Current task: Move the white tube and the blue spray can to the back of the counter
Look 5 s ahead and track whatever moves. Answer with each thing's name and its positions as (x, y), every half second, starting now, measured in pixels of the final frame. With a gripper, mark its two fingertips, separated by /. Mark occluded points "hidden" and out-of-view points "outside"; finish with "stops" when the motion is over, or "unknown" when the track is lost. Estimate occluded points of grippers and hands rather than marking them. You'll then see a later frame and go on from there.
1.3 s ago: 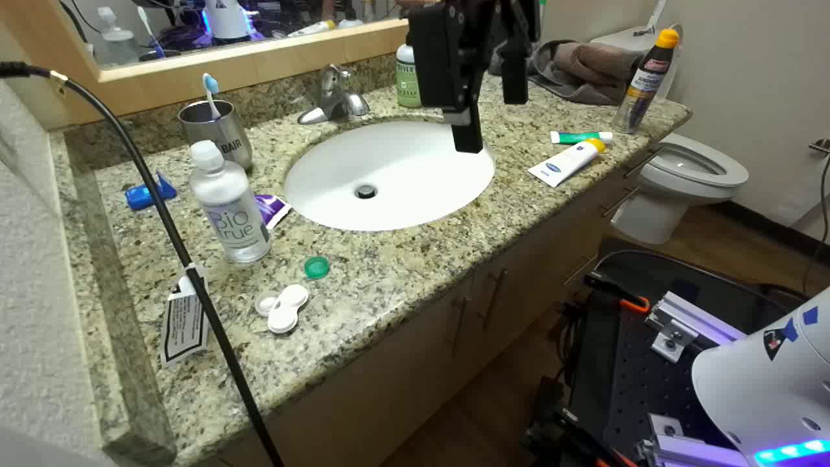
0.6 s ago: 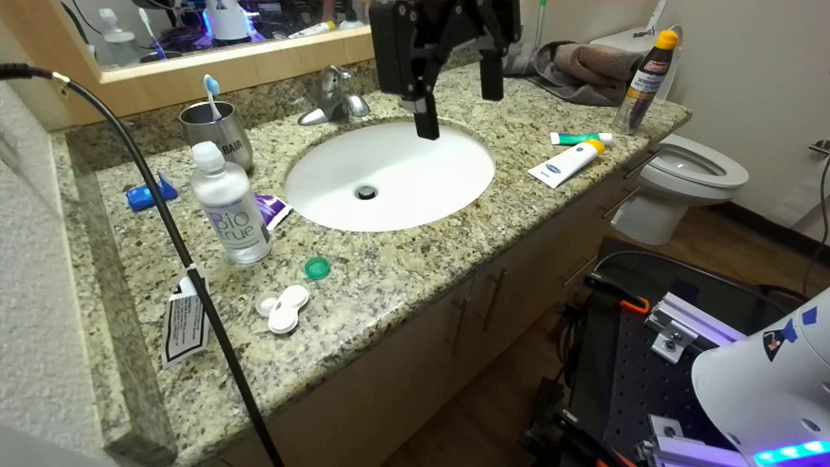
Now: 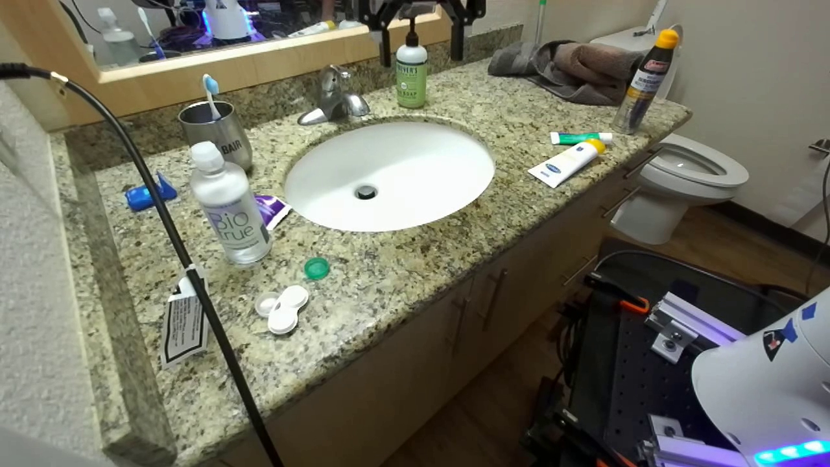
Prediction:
gripper: (453, 60)/(390, 66) (441, 54)/(378, 53) (441, 20)/(387, 6) (457, 15)/(404, 3) (543, 17)/(492, 14) (573, 39)/(517, 38) (581, 54)/(526, 52) (629, 96)/(578, 91) (636, 112)/(584, 106) (639, 137)/(586, 133) (642, 157)/(590, 153)

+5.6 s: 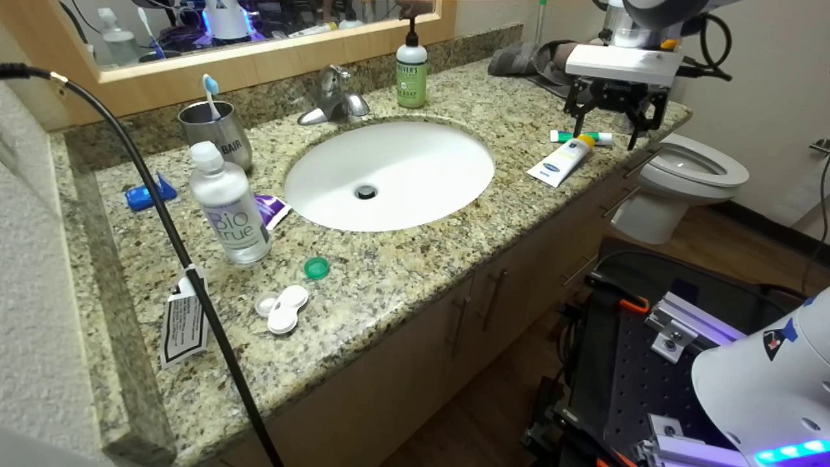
white tube with yellow cap: (562, 161) (562, 161) (562, 161) (551, 156) (535, 98) (512, 64) (484, 46) (464, 33) (473, 38) (474, 61) (477, 76)
gripper: (627, 147)/(577, 137) (605, 150)/(561, 135) (584, 162)/(547, 149) (567, 155)/(549, 149) (552, 112)/(544, 109) (542, 74)/(534, 72) (486, 53)/(482, 50) (478, 40)/(478, 37) (485, 45)/(486, 42) (487, 71)/(488, 67) (487, 80)/(493, 72)

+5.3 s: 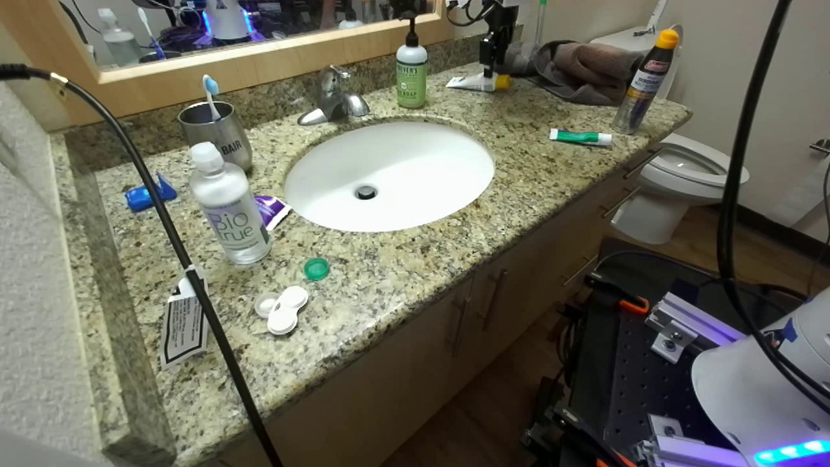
gripper: (489, 77)/(498, 64) (520, 44)/(519, 30) (586, 34)/(566, 25) (606, 29)/(589, 20) (669, 27)/(645, 20) (703, 13)/(665, 8) (688, 28)/(655, 21) (671, 61)/(644, 56) (678, 59)/(652, 53) (675, 58)/(661, 55) (661, 56)/(659, 56)

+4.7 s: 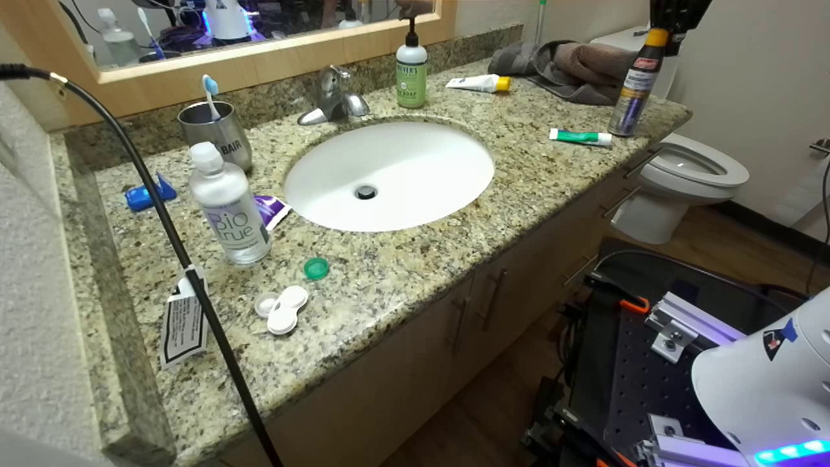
blue spray can with orange cap: (638, 84) (638, 86) (638, 87) (638, 88) (637, 88) (637, 88) (638, 89) (640, 93) (625, 87) (590, 19) (581, 15)
small green toothpaste tube: (581, 137) (581, 137) (581, 137) (581, 137) (581, 137) (581, 137) (581, 137) (581, 137) (568, 135) (552, 134) (551, 134)
gripper: (671, 56)/(659, 54) (660, 56)/(657, 56) (669, 52)/(650, 49) (693, 45)/(656, 46) (700, 45)/(659, 51) (680, 51)/(641, 55) (675, 54)/(641, 57) (665, 56)/(646, 57) (647, 46)/(633, 46) outside outside

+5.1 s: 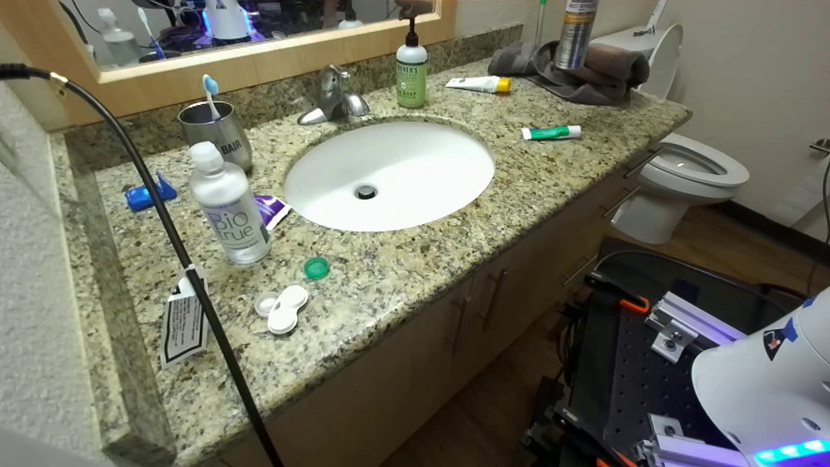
blue spray can with orange cap: (580, 16) (538, 26) (497, 36) (468, 43) (465, 45) (461, 47) stops
gripper: outside outside outside (467, 15)/(468, 10) (443, 4)/outside (454, 21)/(458, 14) (463, 20)/(470, 17) (459, 9)/(470, 4) outside outside outside

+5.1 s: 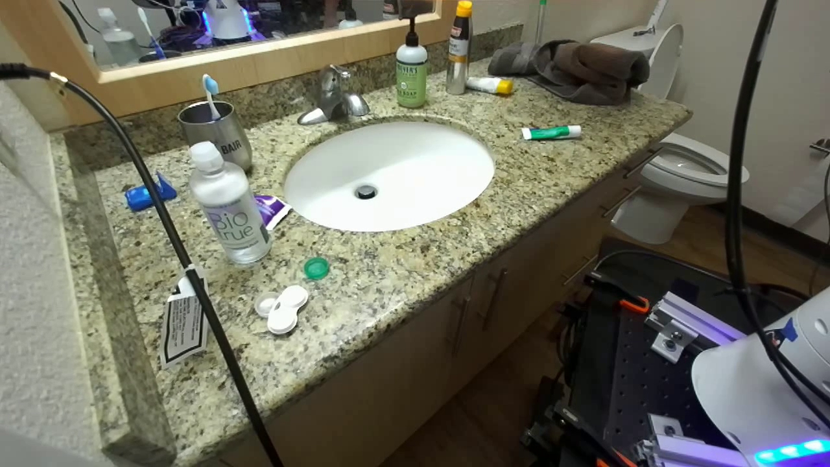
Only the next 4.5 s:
gripper: outside outside outside outside outside outside outside (584, 47)/(558, 41) (582, 34)/(550, 30) (610, 15)/(572, 15)

